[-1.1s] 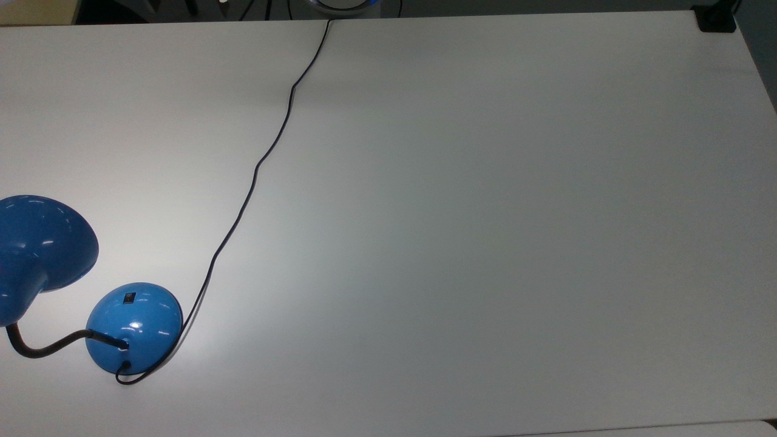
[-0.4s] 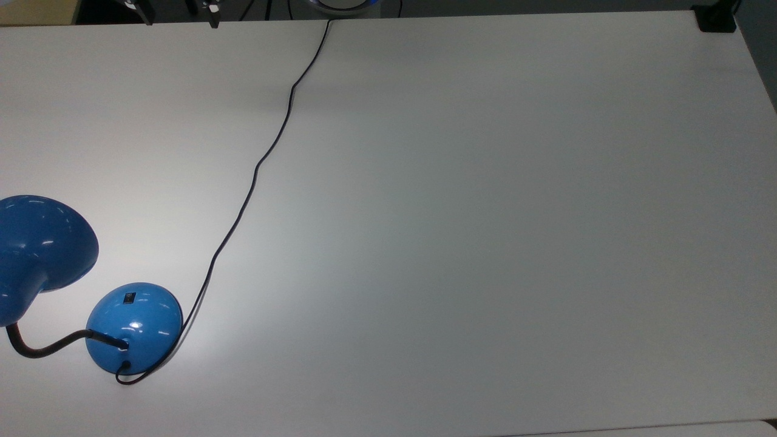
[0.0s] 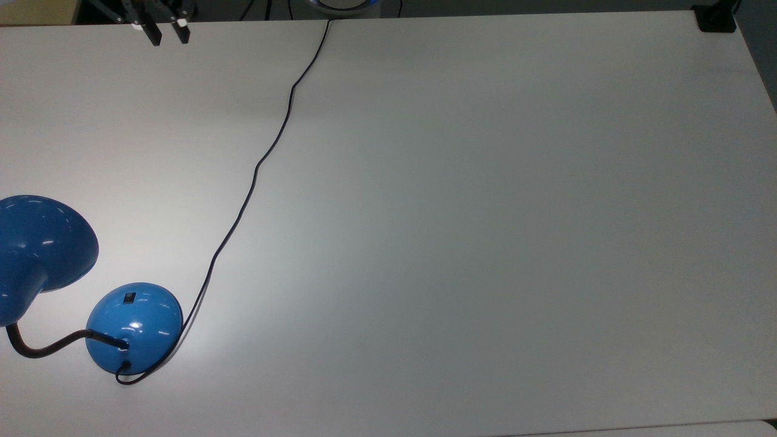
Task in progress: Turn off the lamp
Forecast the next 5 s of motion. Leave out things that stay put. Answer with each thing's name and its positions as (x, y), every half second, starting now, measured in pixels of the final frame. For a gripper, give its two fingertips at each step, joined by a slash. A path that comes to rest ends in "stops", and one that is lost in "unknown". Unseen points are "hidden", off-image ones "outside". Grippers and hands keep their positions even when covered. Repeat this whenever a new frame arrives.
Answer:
gripper: (158, 41)/(186, 39) (135, 136)/(135, 136) (120, 226)/(121, 226) (119, 264)/(119, 264) (127, 282)/(127, 282) (130, 289)/(130, 289) (132, 292)/(133, 292) (132, 293)/(132, 293) (133, 293)/(133, 293) (142, 274)/(143, 274) (181, 187)/(197, 187)

